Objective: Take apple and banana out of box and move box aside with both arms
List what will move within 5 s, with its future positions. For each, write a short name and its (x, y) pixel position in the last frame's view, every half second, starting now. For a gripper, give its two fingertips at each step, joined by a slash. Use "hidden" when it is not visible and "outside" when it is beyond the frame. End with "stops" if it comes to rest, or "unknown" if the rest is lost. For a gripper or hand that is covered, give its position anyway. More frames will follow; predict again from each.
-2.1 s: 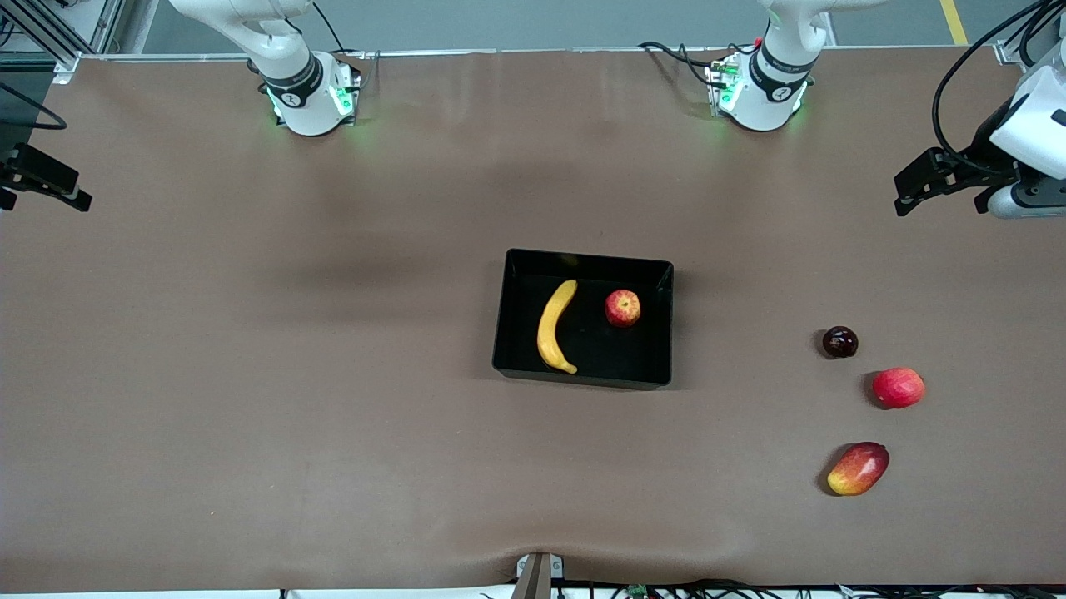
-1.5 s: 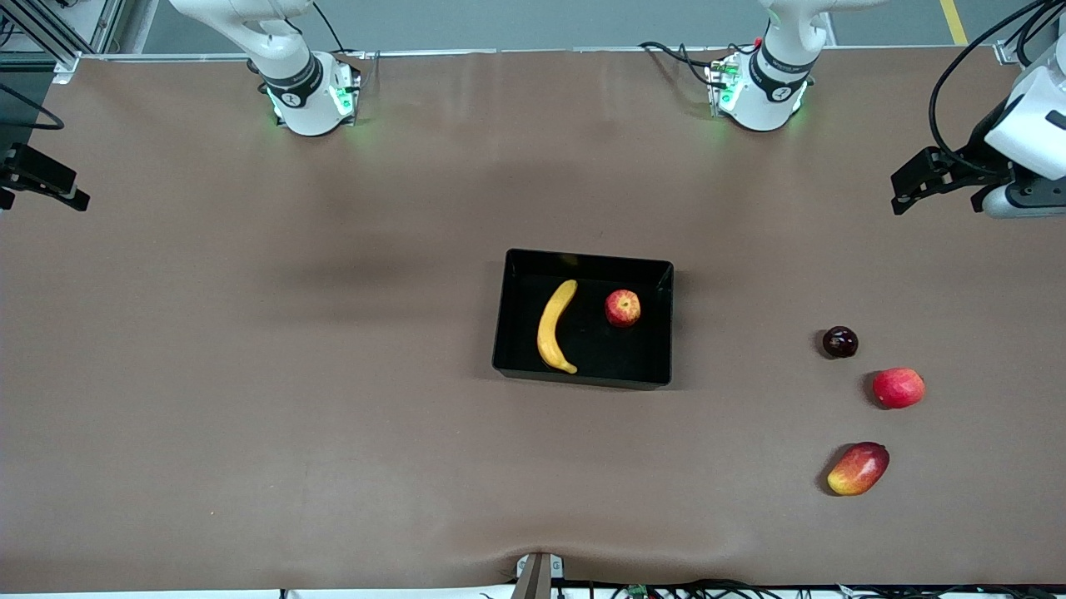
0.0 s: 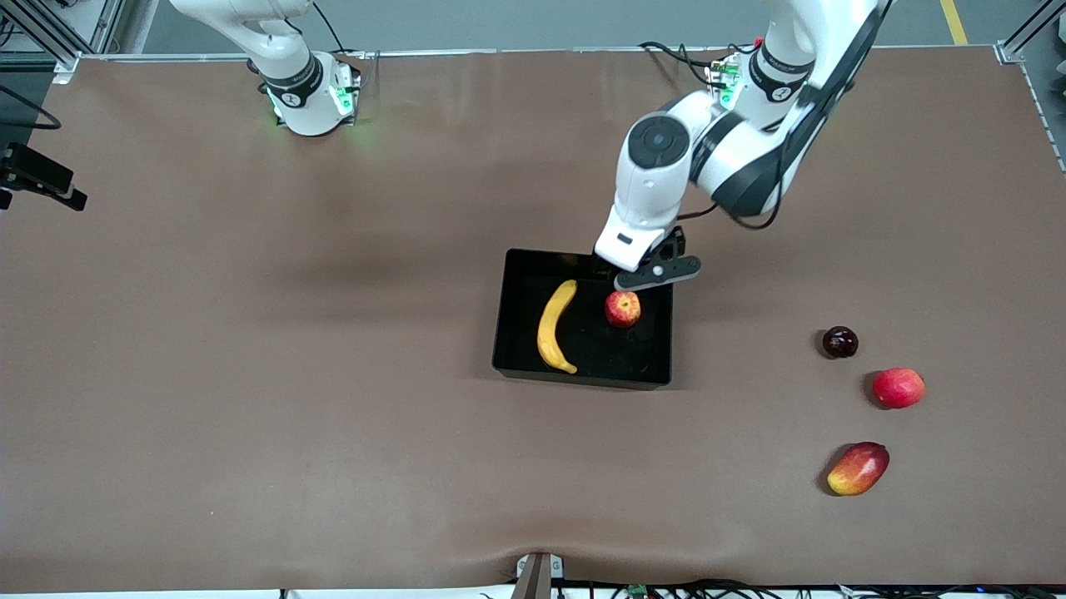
small red-yellow apple: (623, 308) (623, 308) (623, 308) (623, 308) (701, 334) (778, 361) (805, 377) (822, 391) (840, 406) stops
robot's left gripper: (611, 274)/(659, 263) (603, 300)/(645, 285) (599, 310)/(639, 295) (608, 319)/(636, 308) (636, 322)/(671, 310) (760, 359)/(799, 351) (824, 389)/(862, 383) (835, 411)/(867, 405) (831, 412)/(862, 406) (821, 413)/(859, 405) (813, 404)/(861, 397)
robot's right gripper: (14, 203)/(83, 204) (5, 203)/(74, 204) (12, 206)/(81, 206) (41, 222)/(107, 220) (61, 235)/(124, 234) (86, 238)/(146, 234) (108, 240)/(165, 237) (134, 246)/(190, 246) (162, 244)/(219, 247) (188, 243)/(243, 246) (191, 247)/(247, 249)

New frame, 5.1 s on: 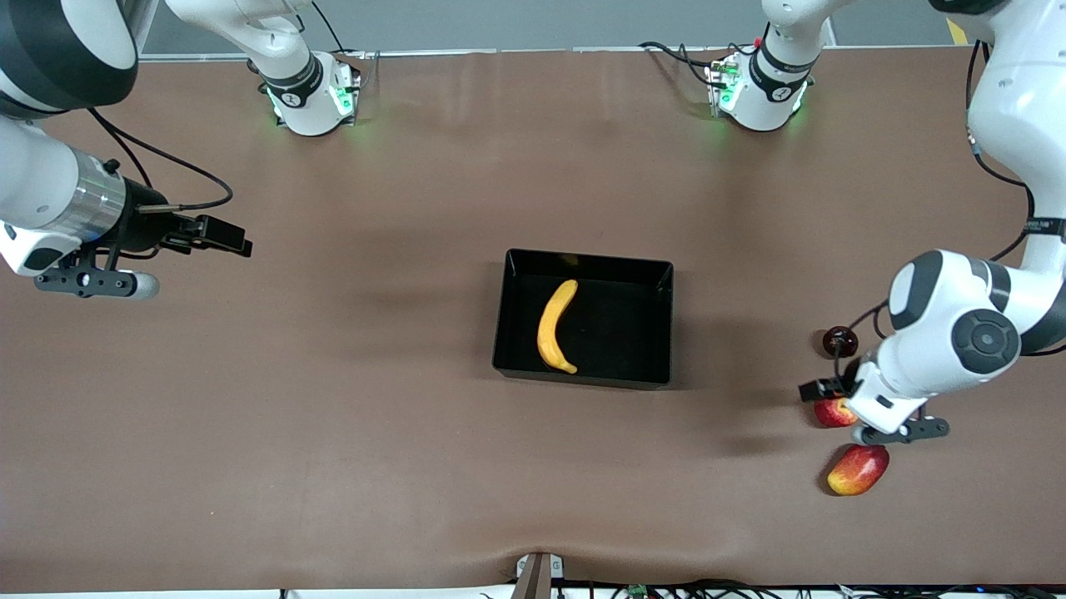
yellow banana: (553, 328) (553, 328) (553, 328) (553, 328) (556, 326) (559, 325) (561, 328) (596, 346) (676, 380) (720, 390) (749, 391)
robot's left gripper: (807, 397)/(855, 390) (691, 347)/(742, 344) (562, 308)/(610, 309) (529, 316)/(573, 319) (523, 311)/(565, 315) (534, 313)/(561, 316) (536, 316)/(552, 317) (552, 328)/(570, 329) (632, 362)/(653, 363) (724, 369)/(743, 376) (735, 366)/(752, 374)
robot's right gripper: (193, 247)/(248, 250) (209, 248)/(265, 251) (225, 253)/(281, 257) (278, 291)/(331, 294) (326, 287)/(379, 292) (352, 296)/(402, 302) (381, 297)/(429, 305) (400, 302)/(444, 312) (441, 303)/(484, 310) (481, 309)/(520, 312) (498, 317)/(504, 318)

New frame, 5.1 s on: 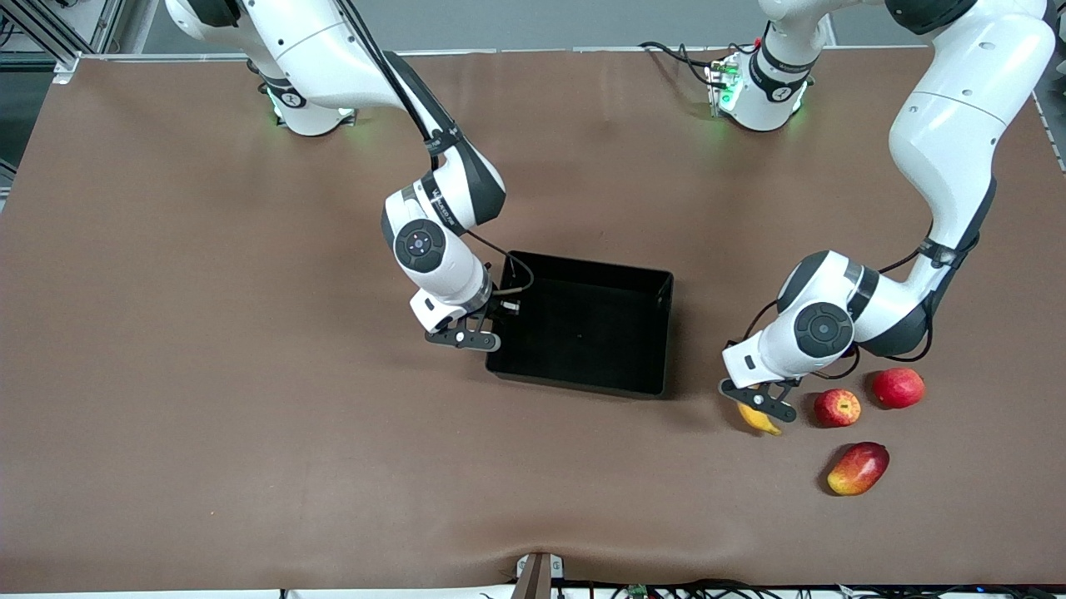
yellow banana: (753, 391) (772, 392) stops
black rectangular box: (581, 324) (549, 322) (456, 320) (364, 319) (287, 313) (249, 303) (240, 297) stops
robot's left gripper: (739, 367)/(756, 375) (760, 375)/(777, 382) (759, 376)/(794, 390) (772, 368)/(825, 374) (816, 319)/(878, 316) (895, 292)/(965, 280) (896, 261)/(968, 248) (914, 243)/(988, 229) (926, 217)/(1000, 208) (909, 197)/(982, 189) (887, 185)/(958, 183)
robot's right gripper: (499, 318)/(501, 319) (469, 323)/(472, 323) (375, 321)/(378, 321) (265, 322)/(268, 322) (200, 322)/(202, 321) (164, 313)/(166, 312) (165, 305)/(167, 305) (139, 317)/(167, 311) (88, 373)/(138, 351) (93, 366)/(148, 346) (73, 222)/(137, 221)

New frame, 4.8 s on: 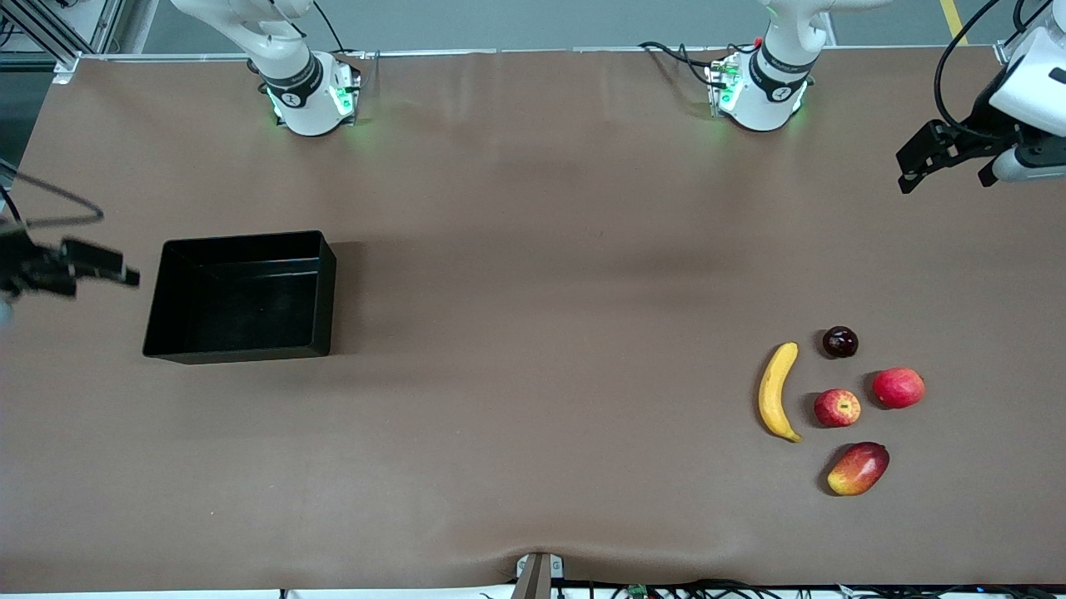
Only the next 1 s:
robot's right gripper: (79, 289)/(137, 280) (58, 178)/(128, 173) (42, 183)/(111, 180)

